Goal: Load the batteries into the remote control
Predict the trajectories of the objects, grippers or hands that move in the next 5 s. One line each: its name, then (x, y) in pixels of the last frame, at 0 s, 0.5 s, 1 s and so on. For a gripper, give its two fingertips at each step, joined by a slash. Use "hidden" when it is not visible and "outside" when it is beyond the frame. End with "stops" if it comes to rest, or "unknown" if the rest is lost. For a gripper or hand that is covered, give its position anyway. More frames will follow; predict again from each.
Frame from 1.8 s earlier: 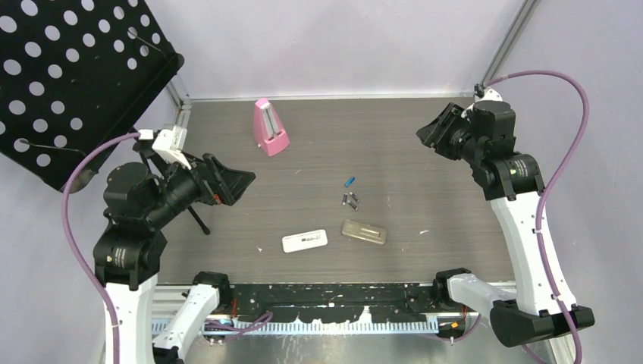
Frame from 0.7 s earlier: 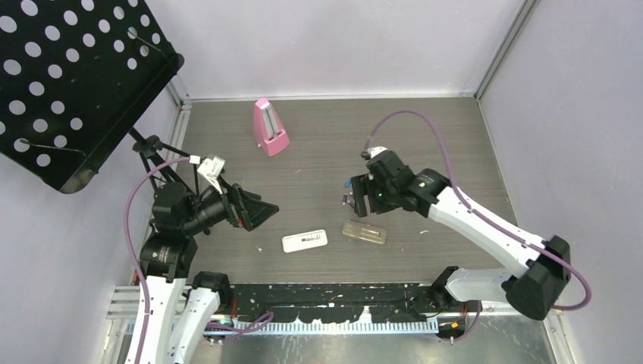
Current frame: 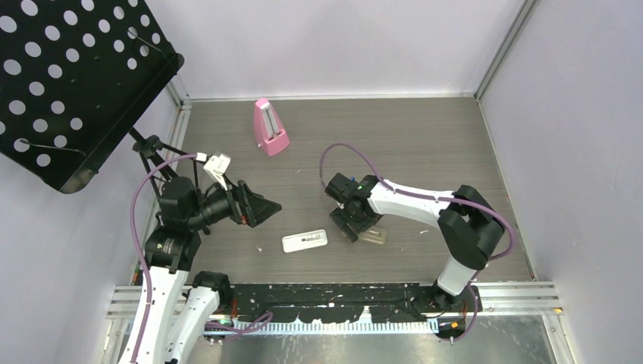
tan remote control: (364, 232) (366, 230) (361, 229) (356, 228) (349, 225) stops
tan battery cover: (371, 233) (372, 233) (367, 233) (362, 232) (354, 229) stops
robot's left gripper: (264, 197)/(281, 203) (265, 200)/(282, 204) (268, 210)/(285, 208) (274, 216)/(289, 207) (292, 219)/(307, 210) (305, 205)/(321, 197) (323, 208)/(335, 204) (330, 212)/(335, 211) (321, 224)/(328, 223) stops
robot's right gripper: (356, 238)/(373, 223) (360, 234)/(372, 222) (357, 233)/(373, 219) (353, 232)/(364, 222) (340, 230)/(352, 215) (350, 214)/(372, 211) (361, 225)/(371, 231) (362, 222)/(370, 228) (358, 211)/(371, 218) (362, 216)/(368, 218) (361, 223)/(366, 225)

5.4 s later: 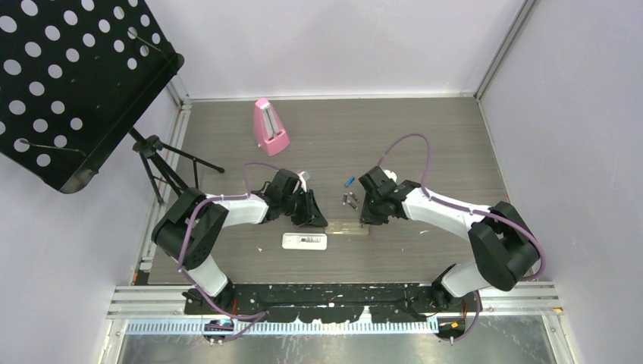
robot's right gripper: (361, 221)/(365, 222) (356, 220)/(362, 221) (362, 223)/(368, 224) (361, 226)/(365, 227) (360, 227)/(365, 228) (358, 227)/(363, 229) (358, 226)/(362, 228) (359, 225)/(363, 227) (360, 220)/(364, 222) (363, 210)/(375, 213) (358, 221)/(372, 225)

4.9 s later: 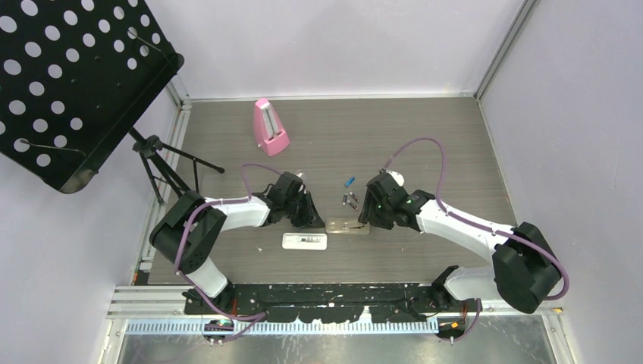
tan remote control: (348, 226) (348, 226) (348, 226) (348, 225) (348, 225) (348, 225) (348, 225) (348, 225) (348, 225) (338, 213) (320, 206)
tan battery cover: (355, 225) (355, 225) (354, 221) (363, 214) (389, 197) hidden hidden hidden hidden hidden hidden
robot's left gripper: (321, 225)/(323, 224) (321, 225)/(323, 224) (320, 226)/(322, 225) (311, 227)/(314, 226) (305, 228)/(309, 227) (291, 221)/(304, 217) (267, 218)/(293, 209) (264, 219)/(289, 209) (265, 221)/(290, 212) (288, 217)/(306, 208) (303, 198)/(316, 191)
robot's right gripper: (360, 220)/(373, 223) (358, 222)/(365, 223) (361, 215)/(363, 215) (371, 208)/(371, 208) (392, 212)/(393, 213) (346, 210)/(368, 206) (350, 229)/(363, 213) (346, 233)/(355, 215) (345, 230)/(351, 217) (330, 215)/(340, 204) (311, 207)/(323, 199)

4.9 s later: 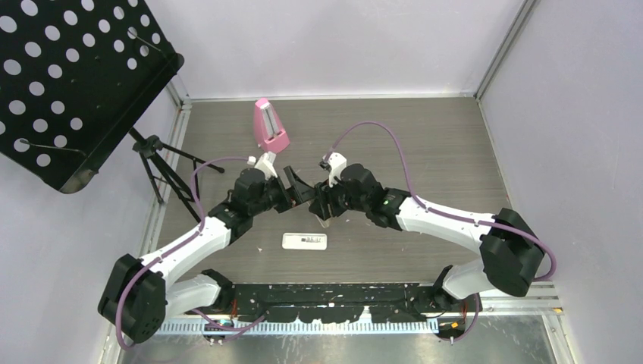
tan remote control: (320, 206) (316, 206) (312, 203) (316, 203) (321, 208) (316, 205) (316, 203) (316, 202) (322, 198) (328, 193) (329, 193)
black battery: hidden hidden hidden (353, 205) (353, 205) (353, 205) (353, 205) (353, 204) (346, 194) (336, 192) (334, 199)
robot's left gripper: (302, 199)/(318, 191) (312, 196)/(314, 194) (311, 193)/(315, 192) (318, 194)/(321, 195) (328, 199)/(330, 201) (318, 195)/(321, 198) (315, 195)/(318, 198) (315, 193)/(318, 196) (325, 187)/(327, 189) (328, 183)/(330, 184) (330, 182)/(332, 181)
robot's right gripper: (312, 208)/(324, 199) (307, 208)/(320, 202) (315, 209)/(336, 203) (360, 198)/(383, 203) (363, 201)/(380, 206) (349, 199)/(359, 198) (350, 204)/(356, 202) (351, 204)/(352, 204) (350, 178)/(352, 178) (334, 188)/(336, 188) (333, 191)/(335, 190)

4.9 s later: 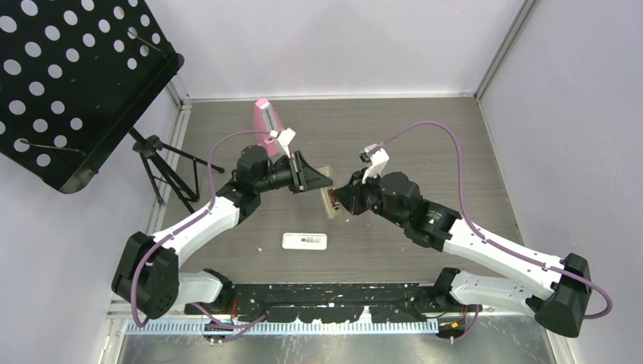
black battery: (334, 198) (334, 201) (334, 203) (333, 201) (333, 195) (334, 188) stops
robot's right gripper: (334, 192)/(336, 191) (334, 194)/(335, 193) (333, 198)/(338, 195) (333, 197)/(353, 191) (349, 183)/(360, 203) (336, 182)/(341, 207) (333, 173)/(334, 199) (333, 172)/(333, 195) (333, 171)/(333, 191) (334, 175)/(335, 190) (343, 170)/(345, 192)

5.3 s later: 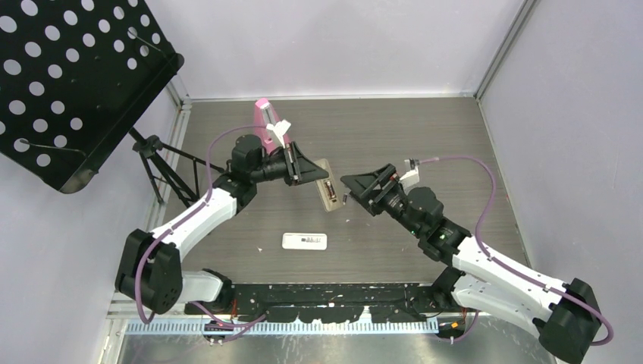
tan remote control: (328, 185) (325, 195) (322, 195) (319, 195) (310, 195) (299, 194) (289, 197) (287, 204) (286, 206) (286, 207) (295, 207)
black battery: (331, 189) (327, 200) (324, 200) (321, 200) (312, 200) (302, 199) (292, 202) (290, 209) (289, 211) (290, 212) (299, 212)
blue battery: hidden (350, 182) hidden hidden hidden hidden (350, 182) (350, 182) (350, 182) (349, 184) (354, 203)
robot's left gripper: (326, 175)/(328, 174) (328, 184)/(328, 185) (326, 182)/(327, 185) (324, 179)/(327, 181) (323, 178)/(324, 178) (309, 172)/(312, 172) (290, 182)/(294, 182) (288, 190)/(292, 190) (288, 190)/(292, 191) (288, 192)/(293, 192) (298, 190)/(301, 191)
robot's right gripper: (342, 179)/(350, 192) (324, 206)/(330, 204) (321, 205)/(325, 204) (319, 207)/(322, 206) (316, 205)/(321, 204) (333, 187)/(346, 188) (351, 190)/(362, 190) (344, 178)/(358, 180) (352, 179)/(354, 180) (349, 179)/(351, 179) (355, 190)/(357, 190)

